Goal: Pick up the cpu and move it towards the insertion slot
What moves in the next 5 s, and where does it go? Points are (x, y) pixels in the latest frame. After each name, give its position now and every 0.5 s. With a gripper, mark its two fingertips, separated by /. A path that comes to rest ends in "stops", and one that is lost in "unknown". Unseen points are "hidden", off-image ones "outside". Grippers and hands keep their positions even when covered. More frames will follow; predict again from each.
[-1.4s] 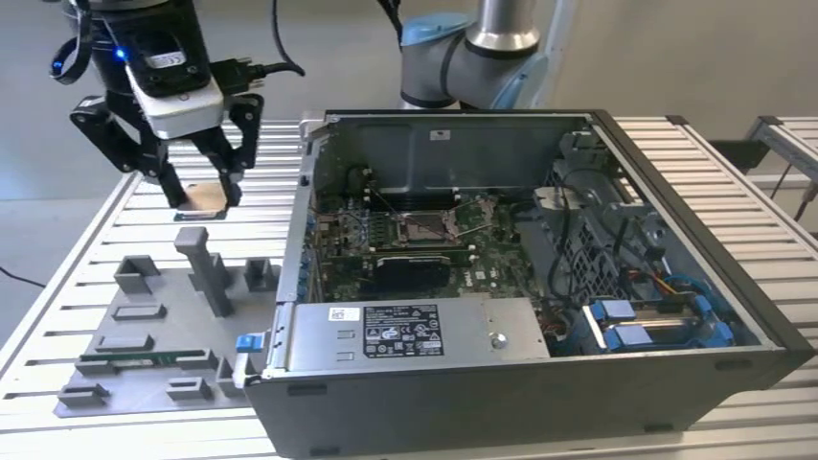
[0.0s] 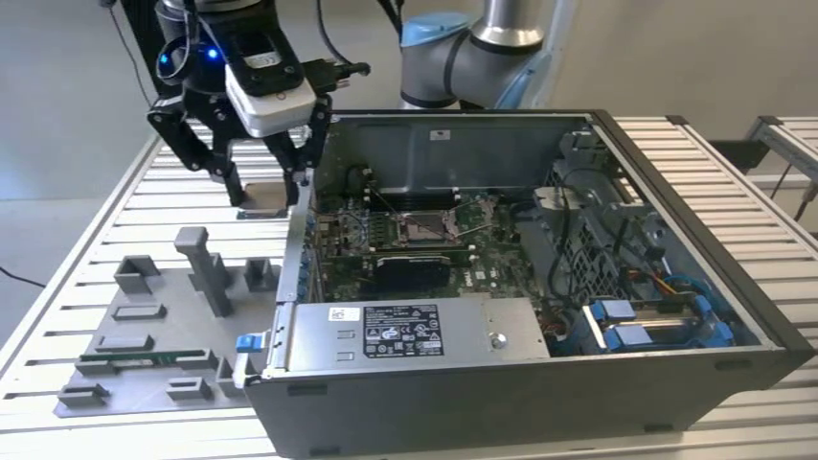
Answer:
square metallic cpu: (265, 199) (290, 199) (316, 198) (342, 197) (368, 197) (388, 196) (412, 195) (437, 194) (446, 194) (454, 194) (463, 194)
gripper: (275, 203)/(275, 203) (299, 203)/(299, 203) (323, 203)/(323, 203) (346, 203)/(346, 203) (369, 203)/(369, 203) (392, 204)/(392, 204) (415, 204)/(415, 204) (437, 204)/(437, 204) (459, 204)/(459, 204) stops

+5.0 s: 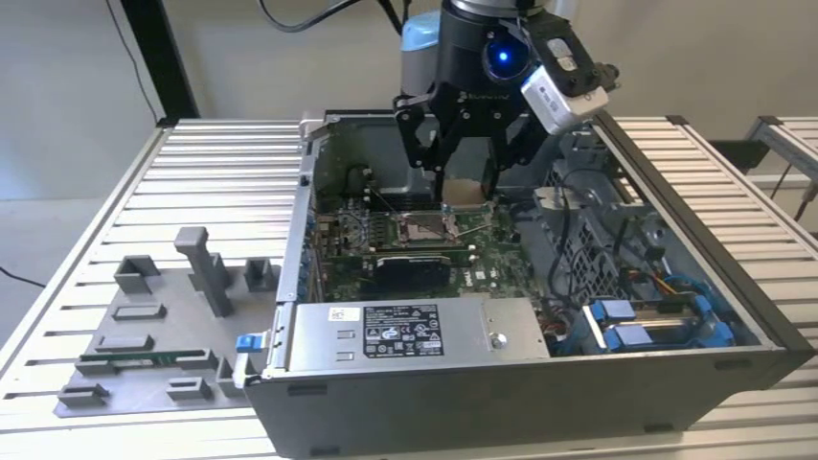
square metallic cpu: (463, 194) (460, 187) (458, 179) (455, 172) (452, 164) (447, 156) (443, 149) (441, 143) (439, 138) (438, 133) (436, 128)
gripper: (464, 204)/(464, 204) (463, 197)/(463, 197) (460, 188)/(460, 188) (457, 178)/(457, 178) (453, 169)/(453, 169) (448, 161)/(448, 161) (443, 153)/(443, 153) (439, 146)/(439, 146) (437, 139)/(437, 139) stops

